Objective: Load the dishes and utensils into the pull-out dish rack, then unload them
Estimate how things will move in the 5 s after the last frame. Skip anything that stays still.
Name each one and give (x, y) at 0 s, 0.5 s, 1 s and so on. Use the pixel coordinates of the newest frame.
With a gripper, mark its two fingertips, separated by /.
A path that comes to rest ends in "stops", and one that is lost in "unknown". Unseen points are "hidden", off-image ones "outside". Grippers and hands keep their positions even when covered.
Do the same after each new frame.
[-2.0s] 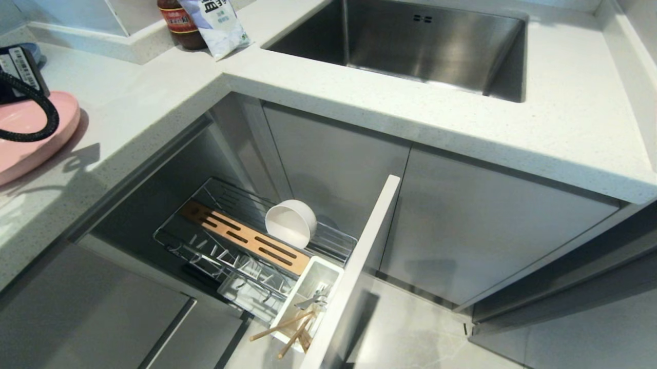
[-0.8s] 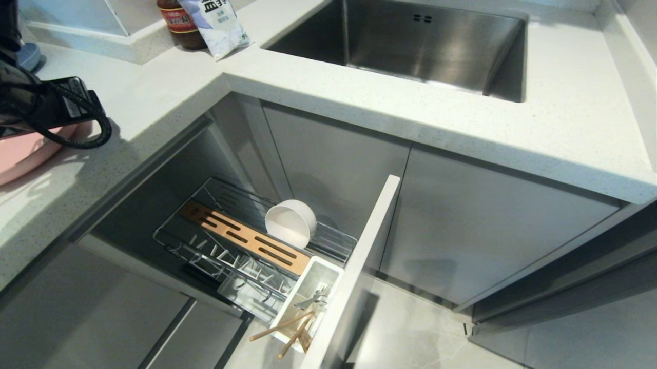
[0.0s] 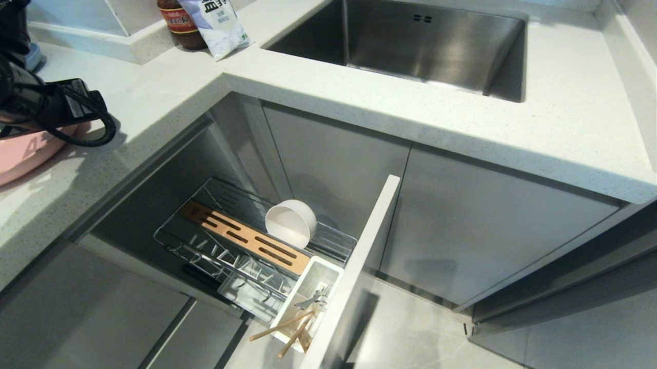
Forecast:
pink plate: (16, 137) (16, 137) (11, 141) (4, 142) (0, 115) hidden hidden (179, 112) (229, 230) (238, 262) (248, 248)
robot's left gripper: (26, 125)/(107, 114) (30, 126)/(107, 115) (65, 120)/(77, 118) (61, 112)/(64, 111) outside/(0, 61) outside outside (152, 12)/(153, 7) (211, 162)/(212, 159) (208, 202)/(209, 200) (216, 194)/(216, 192)

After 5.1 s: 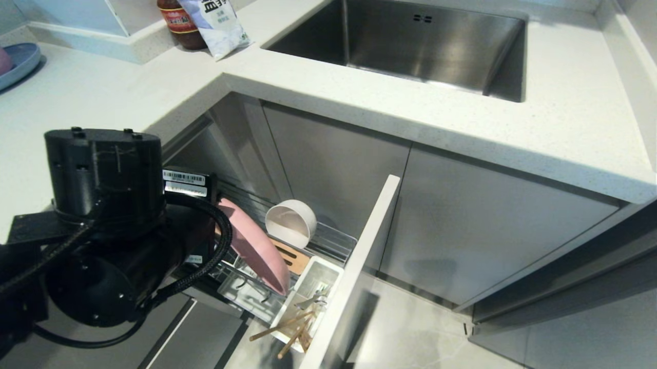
robot's left gripper: (218, 194)/(218, 192) (216, 200)/(216, 198) (221, 202)/(221, 200) (218, 212)/(218, 210) (213, 219)/(213, 217) (214, 225)/(214, 224) (213, 233)/(214, 222) (208, 252)/(214, 213) (195, 268)/(208, 213) (165, 260)/(175, 224) (96, 130)/(96, 129)

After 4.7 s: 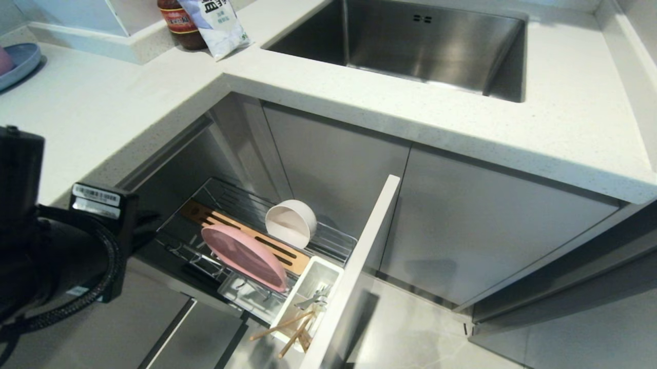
robot's left gripper: (152, 228)/(155, 215) (59, 56)/(59, 54) outside outside outside outside outside outside outside outside outside

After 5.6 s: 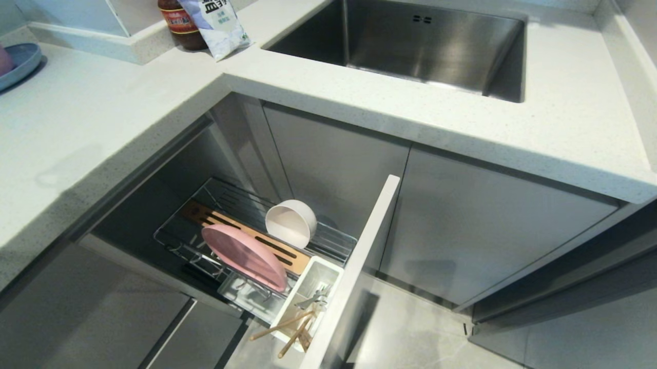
pink plate: (244, 257) (244, 257) (244, 257) (244, 257) (244, 257) (244, 257) (244, 257) (244, 257) (243, 261) (238, 260) (227, 260)
robot's left gripper: outside (71, 33)/(71, 31) (160, 184)/(161, 183) (190, 251)/(207, 234) (194, 308)/(235, 261) (199, 293)/(242, 238) (217, 286)/(255, 236) (219, 283)/(257, 234) (232, 266)/(244, 250) (228, 261)/(235, 253) (215, 253)/(222, 245)

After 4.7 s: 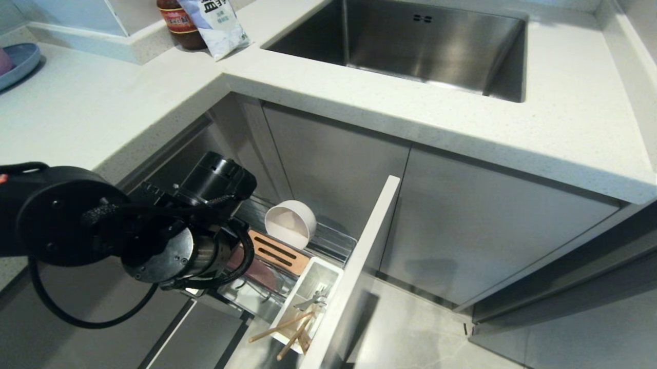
pink plate: (236, 259) (222, 260) (182, 277) (100, 157) hidden hidden hidden hidden hidden hidden hidden
robot's left gripper: (225, 257)/(231, 249) (210, 254)/(217, 245) (185, 233)/(186, 232) (68, 101)/(68, 100) outside outside outside outside outside outside outside

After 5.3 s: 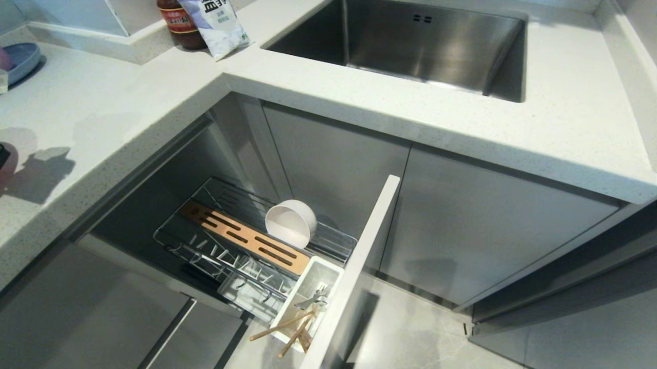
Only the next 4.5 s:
pink plate: (0, 167) (0, 156) (2, 154) (2, 154) (2, 154) (2, 154) hidden hidden hidden hidden
robot's left gripper: outside outside outside/(18, 185) outside/(61, 150) outside (105, 127)/(139, 40) (200, 175)/(224, 147) (245, 198)/(246, 197) (264, 214)/(265, 213) (273, 219)/(274, 219)

